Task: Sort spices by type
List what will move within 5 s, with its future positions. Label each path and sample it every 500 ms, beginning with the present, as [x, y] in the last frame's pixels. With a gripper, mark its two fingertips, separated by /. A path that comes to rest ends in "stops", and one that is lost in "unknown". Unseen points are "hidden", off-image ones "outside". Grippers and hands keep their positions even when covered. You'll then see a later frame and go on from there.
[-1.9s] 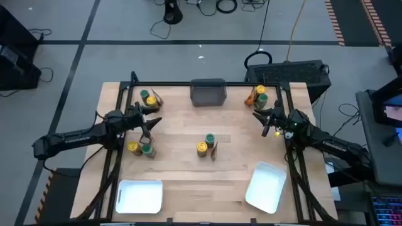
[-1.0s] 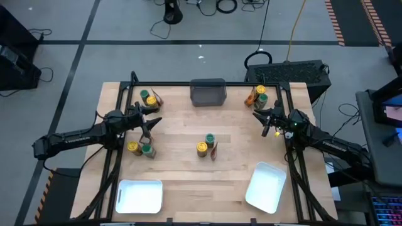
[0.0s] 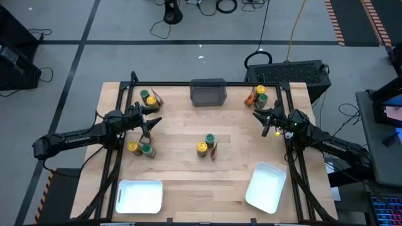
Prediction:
robot's left gripper: [159, 110]/[163, 119] [159, 110]/[163, 119] [159, 110]/[163, 119] [159, 110]/[163, 119] [159, 110]/[163, 119] [159, 110]/[163, 118] [160, 111]/[163, 119] [159, 108]/[161, 118] [160, 105]/[163, 115] [160, 105]/[163, 116] [160, 99]/[165, 110]
robot's right gripper: [253, 113]/[254, 111] [253, 113]/[254, 111] [253, 113]/[254, 111] [253, 113]/[254, 111] [253, 113]/[254, 111] [253, 113]/[254, 111] [253, 112]/[254, 110] [256, 110]/[256, 108] [256, 111]/[256, 109] [245, 121]/[245, 118] [247, 112]/[247, 109]

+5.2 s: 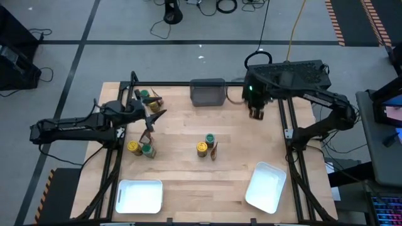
green-lidded jar of pale herbs: hidden [261, 102] [261, 102] [261, 102] [261, 102] [261, 102] [261, 102] [261, 102] [261, 102] [260, 105] [258, 117]
robot's right gripper: [251, 102]/[251, 99] [257, 93]/[259, 90] [256, 93]/[263, 88] [260, 100]/[268, 94] [261, 103]/[270, 96] [258, 104]/[267, 96] [258, 103]/[267, 95] [257, 103]/[266, 96] [259, 103]/[265, 98] [263, 103]/[268, 99] [257, 115]/[262, 111]

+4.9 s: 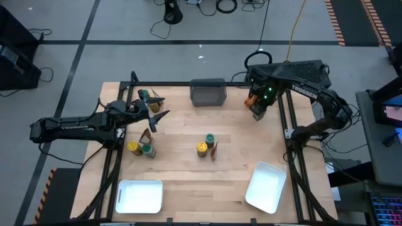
green-lidded jar of pale herbs: [259, 112] [252, 134] [253, 158] [258, 178] hidden hidden hidden hidden hidden hidden hidden
white plastic tray: [266, 187] [266, 187] [266, 187] [266, 187] [266, 187] [265, 190] [265, 190] [265, 190] [259, 194] [250, 194] [248, 194]
robot's left gripper: [166, 99]/[170, 110] [166, 98]/[170, 110] [168, 102]/[171, 115] [173, 104]/[176, 116] [177, 108]/[178, 121] stops
robot's right gripper: [259, 112]/[264, 108] [253, 134]/[258, 129] [251, 160]/[256, 154] [261, 176]/[267, 170] [262, 186]/[268, 180] [261, 199]/[267, 194] [271, 183]/[278, 178] [267, 196]/[275, 192] [254, 206]/[262, 203] [234, 195]/[242, 193] [253, 185]/[261, 182]

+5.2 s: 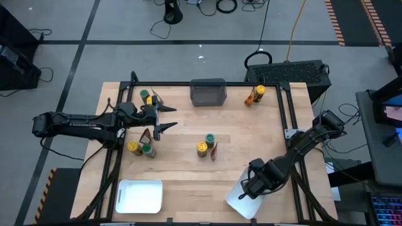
white plastic tray: [249, 193] [261, 204] stops
robot's right gripper: [257, 188]/[265, 185] [263, 205]/[272, 204] [266, 200]/[275, 199] [265, 192]/[274, 191] [267, 193]/[276, 191] [267, 193]/[276, 191] [268, 194]/[279, 192] [266, 193]/[279, 191] [268, 185]/[282, 184] [245, 182]/[256, 179] [247, 193]/[254, 190]

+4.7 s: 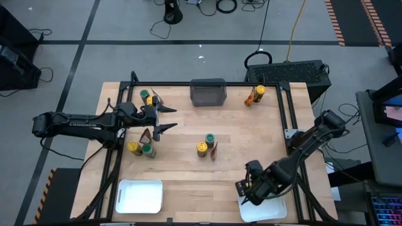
robot's left gripper: [177, 111]/[178, 124] [177, 111]/[178, 124] [177, 111]/[178, 124] [177, 111]/[178, 124] [177, 111]/[178, 124] [177, 111]/[178, 124] [177, 111]/[178, 124] [178, 112]/[178, 125] [170, 113]/[174, 125] [167, 121]/[171, 132] [167, 121]/[171, 132]
robot's right gripper: [244, 188]/[254, 185] [250, 193]/[253, 192] [260, 195]/[260, 195] [264, 192]/[264, 192] [266, 191]/[266, 191] [266, 188]/[266, 188] [253, 177]/[253, 177] [225, 142]/[226, 141] [216, 129]/[217, 120] [210, 137]/[209, 126] [209, 140]/[208, 129]

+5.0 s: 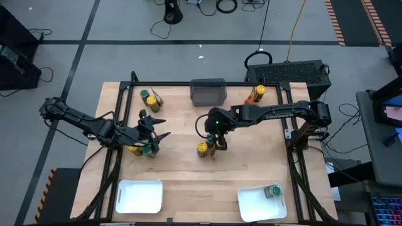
green-lidded jar of dark spice: [210, 141] [210, 141] [210, 141] [210, 141] [210, 141] [209, 140] [209, 141] [217, 163] [239, 186] [255, 197] [258, 199]
robot's right gripper: [209, 140]/[208, 129] [208, 142]/[207, 131] [209, 143]/[208, 133] [208, 144]/[208, 134] [209, 145]/[208, 135] [210, 143]/[210, 136] [207, 139]/[207, 131] [214, 162]/[214, 153] [240, 193]/[241, 182] [253, 200]/[255, 190] [258, 201]/[259, 191]

